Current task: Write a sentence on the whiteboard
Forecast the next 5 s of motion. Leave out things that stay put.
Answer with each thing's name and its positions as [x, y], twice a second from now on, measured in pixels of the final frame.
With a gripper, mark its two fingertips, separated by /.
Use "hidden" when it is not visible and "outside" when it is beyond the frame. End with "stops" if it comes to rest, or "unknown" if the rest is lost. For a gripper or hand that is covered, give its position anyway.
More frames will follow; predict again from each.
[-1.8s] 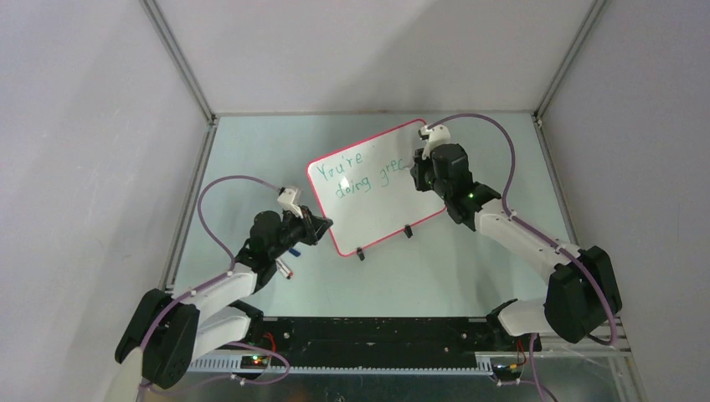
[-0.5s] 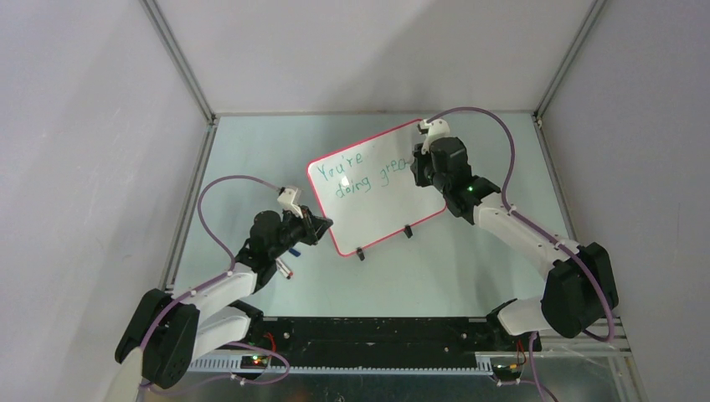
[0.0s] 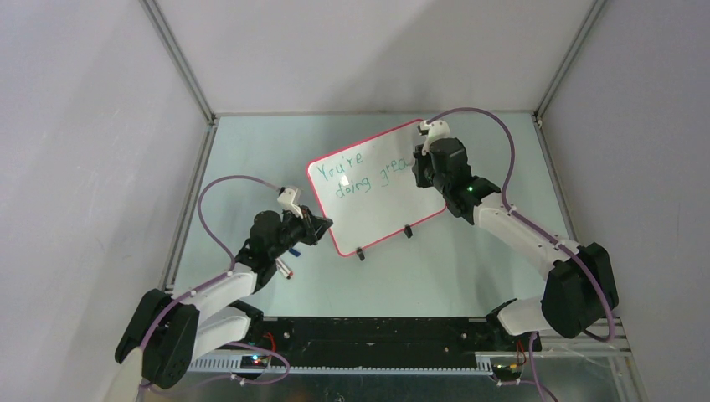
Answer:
robot's right gripper: [416, 167]/[418, 167] [420, 160]/[422, 160] stops

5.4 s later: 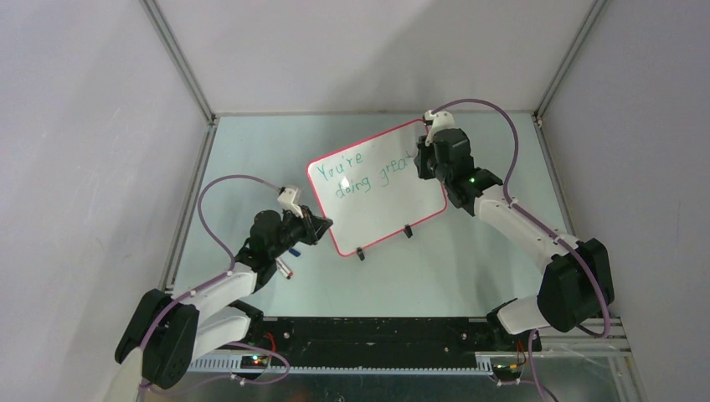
green marker: [427, 158] [428, 161] [429, 161] [429, 161] [430, 161] [434, 161] [420, 186] [412, 197] stops
robot's left gripper: [328, 220]/[330, 221] [328, 220]/[330, 221] [328, 220]/[330, 221] [328, 220]/[330, 221] [328, 220]/[330, 221] [319, 217]/[328, 220] [278, 223]/[303, 216] [252, 241]/[272, 222] [250, 229]/[261, 214] [261, 221]/[271, 207] [264, 224]/[271, 215]
robot's right gripper: [418, 160]/[419, 159] [419, 164]/[421, 164] [419, 166]/[421, 166] [420, 164]/[422, 163] [421, 163]/[423, 163] [424, 157]/[426, 157] [409, 188]/[411, 188] [406, 196]/[407, 195] stops

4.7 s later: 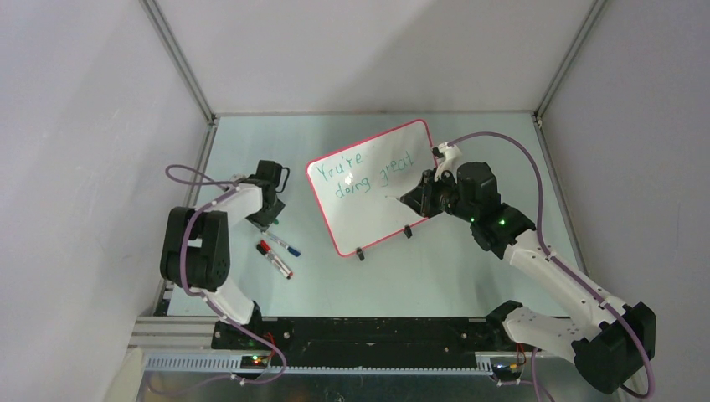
green marker: [407, 199] [408, 201] [408, 199] [393, 206] [367, 218] [341, 230] [333, 235] stops
green marker cap: [273, 220] [273, 220] [273, 216] [280, 215] [293, 216] [306, 217] stops
robot's left gripper: [264, 227]/[273, 215] [265, 219]/[270, 212] [267, 216]/[267, 216] [266, 199]/[266, 199] [299, 208]/[299, 208] [304, 213]/[304, 213] stops
robot's right gripper: [403, 197]/[404, 197] [403, 199]/[405, 198] [406, 197]/[407, 197] [383, 207]/[385, 206] [339, 231]/[340, 229] [329, 233]/[330, 231] [331, 232]/[332, 230] [330, 231]/[331, 229] stops

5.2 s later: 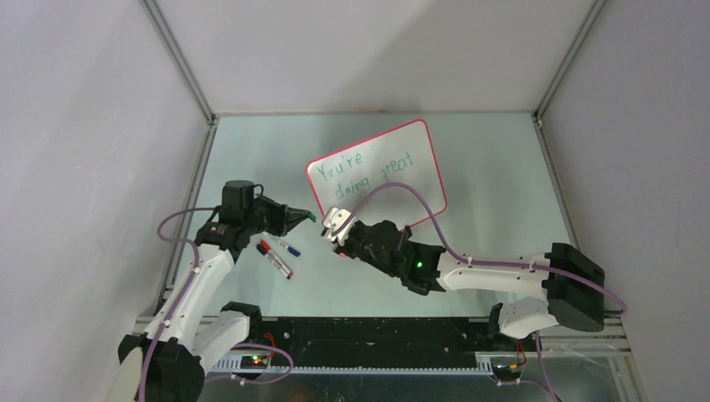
green marker: [331, 233] [330, 232] [326, 230] [322, 228] [317, 231] [314, 228] [322, 224] hidden hidden hidden hidden
robot's left gripper: [307, 213]/[307, 213] [306, 212]/[306, 212] [306, 213]/[306, 213] [308, 213]/[308, 213] [306, 212]/[306, 212] [302, 216]/[302, 216] [309, 243]/[311, 217] [288, 244]/[299, 220] [271, 241]/[286, 218] [267, 241]/[282, 219] [264, 236]/[279, 215]
robot's right gripper: [328, 227]/[329, 225] [328, 227]/[329, 225] [327, 227]/[328, 225] [323, 225]/[324, 223] [314, 222]/[315, 220] [309, 221]/[310, 220] [324, 229]/[325, 227] [341, 251]/[342, 249] [347, 273]/[347, 272] stops

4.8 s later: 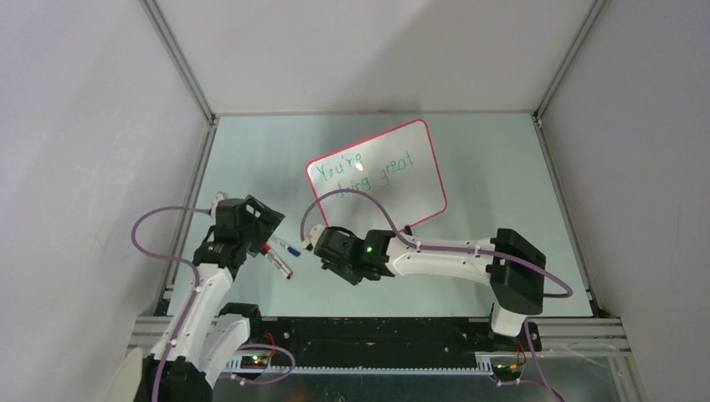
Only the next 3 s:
robot's left gripper: [266, 237]/[281, 216] [256, 238]/[272, 217] [224, 236]/[241, 212] [206, 243]/[224, 217] [225, 233]/[249, 211] [246, 226]/[273, 214] [226, 214]/[256, 203]
robot's right gripper: [349, 273]/[350, 271] [334, 258]/[335, 256] [303, 230]/[304, 228] [292, 231]/[304, 218] [313, 217]/[332, 201] [445, 192]/[467, 192] [483, 207]/[502, 211]

